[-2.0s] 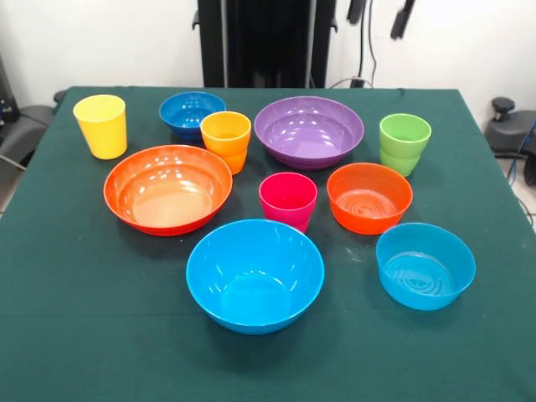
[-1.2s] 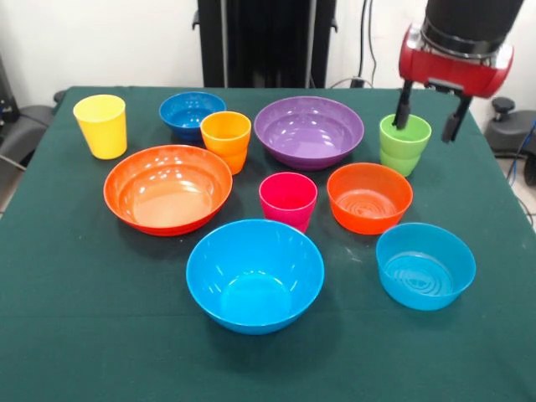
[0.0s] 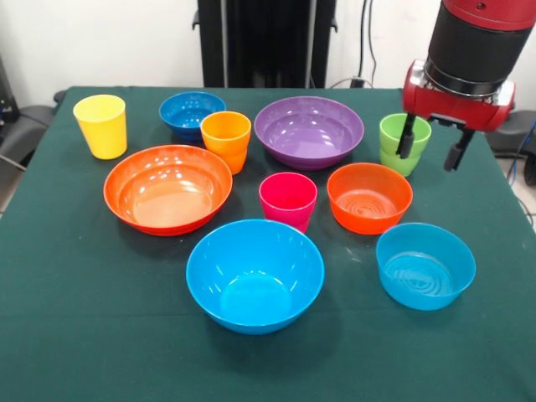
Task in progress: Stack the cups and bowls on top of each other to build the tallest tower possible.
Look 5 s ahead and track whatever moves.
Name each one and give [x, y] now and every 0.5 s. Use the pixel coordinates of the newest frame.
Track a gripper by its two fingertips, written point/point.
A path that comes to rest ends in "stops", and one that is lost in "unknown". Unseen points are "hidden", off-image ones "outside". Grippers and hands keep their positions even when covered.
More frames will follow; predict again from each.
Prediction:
small translucent orange bowl: [369, 199] [369, 199] [369, 199] [369, 199] [369, 199] [369, 199] [369, 199] [374, 197] [390, 193] [395, 194] [395, 193]
gripper: [447, 170]/[412, 161] [453, 177]/[418, 167] [443, 185]/[409, 175] [418, 189]/[387, 178] [405, 190]/[375, 179] [400, 193]/[370, 183] [399, 207]/[370, 197] [410, 219]/[381, 210] [420, 230]/[391, 222] stops

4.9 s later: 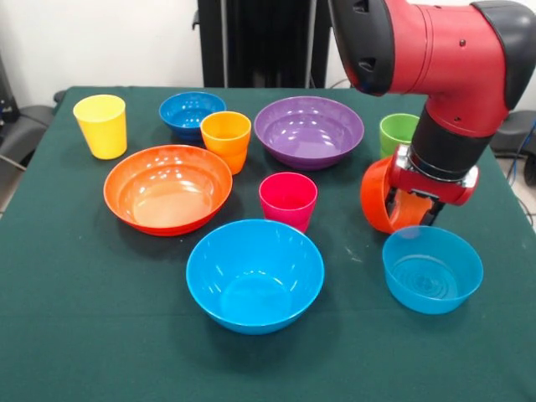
small translucent orange bowl: [396, 193] [391, 191] [396, 198] [404, 207] [411, 207] [411, 207] [411, 207] [404, 206] [401, 205] [401, 205] [394, 203]
gripper: [421, 231]/[393, 222] [430, 229]/[402, 220] [454, 222]/[426, 213] [472, 221]/[445, 211] [471, 230]/[443, 220] [459, 233]/[432, 222] [450, 234]/[423, 222] [446, 233]/[425, 224] [433, 228]/[433, 228] [433, 228]/[433, 228] [427, 226]/[427, 226]

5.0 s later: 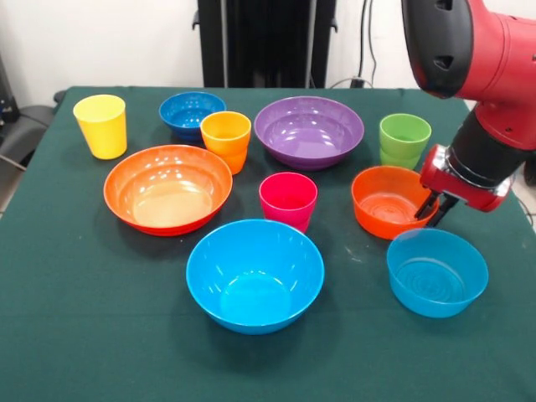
small translucent orange bowl: [394, 203] [397, 189] [418, 169] [429, 154] [405, 155] [366, 158] [329, 164] [290, 170] [274, 174] [265, 188] [265, 218]
large blue bowl: [255, 276] [255, 276] [255, 276] [255, 276] [255, 276] [255, 276] [255, 276] [255, 276] [255, 276] [255, 276] [252, 287]
gripper: [427, 226]/[427, 226] [432, 214]/[432, 214] [455, 196]/[455, 196] [472, 178]/[472, 178] [451, 181]/[451, 181] [410, 187]/[410, 187] [369, 194]/[369, 194] [330, 201]/[330, 201] [312, 204]/[312, 204] [302, 216]/[302, 216] [303, 247]/[303, 247]

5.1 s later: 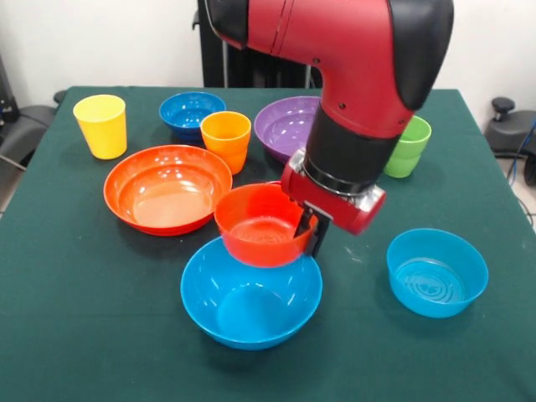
small translucent orange bowl: [265, 224] [270, 252] [276, 262] [276, 264] [270, 268] [264, 276] [244, 270] [226, 264] [219, 263] [223, 265] [229, 266]
large blue bowl: [251, 290] [253, 282] [269, 271] [271, 269] [267, 272] [260, 278] [247, 284] [242, 287] stops
pink cup: [286, 212] [295, 227] [304, 229] [305, 230] [304, 231] [303, 231] hidden hidden hidden hidden hidden
gripper: [304, 254]/[304, 254] [312, 282]/[312, 282] [317, 294]/[317, 294] [316, 296]/[316, 296] [311, 299]/[311, 299] [307, 308]/[307, 308] [285, 300]/[285, 300] [266, 296]/[266, 296] [258, 295]/[258, 295] [264, 295]/[264, 295] [271, 296]/[271, 296]

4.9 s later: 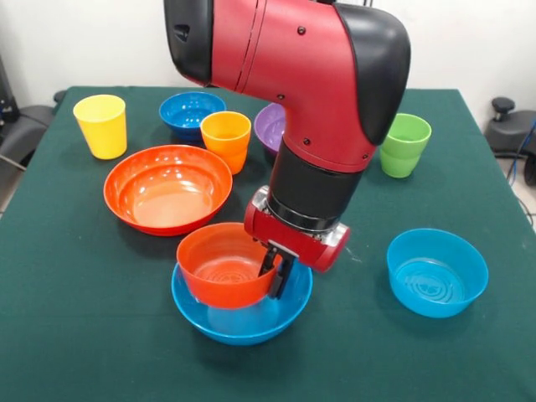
small translucent orange bowl: [229, 265] [231, 269] [233, 271] [244, 288] stops
gripper: [270, 296]/[270, 296] [272, 298]/[272, 298] [276, 298]/[276, 298] [292, 305]/[263, 289] [292, 305]/[261, 288] [292, 305]/[262, 288] [296, 289]/[266, 273] [300, 252]/[270, 234] [327, 225]/[294, 206] [365, 217]/[330, 200] [393, 212]/[357, 196]

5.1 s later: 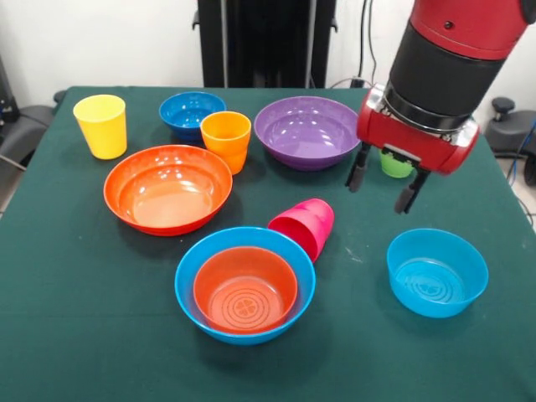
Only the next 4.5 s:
gripper: [394, 212]/[358, 195] [411, 211]/[375, 194] [414, 229]/[378, 213] [408, 245]/[374, 229] [410, 244]/[376, 228] [388, 218]/[355, 201] [361, 199]/[329, 181] [332, 184]/[303, 165] [294, 175]/[267, 157] [268, 183]/[242, 166]

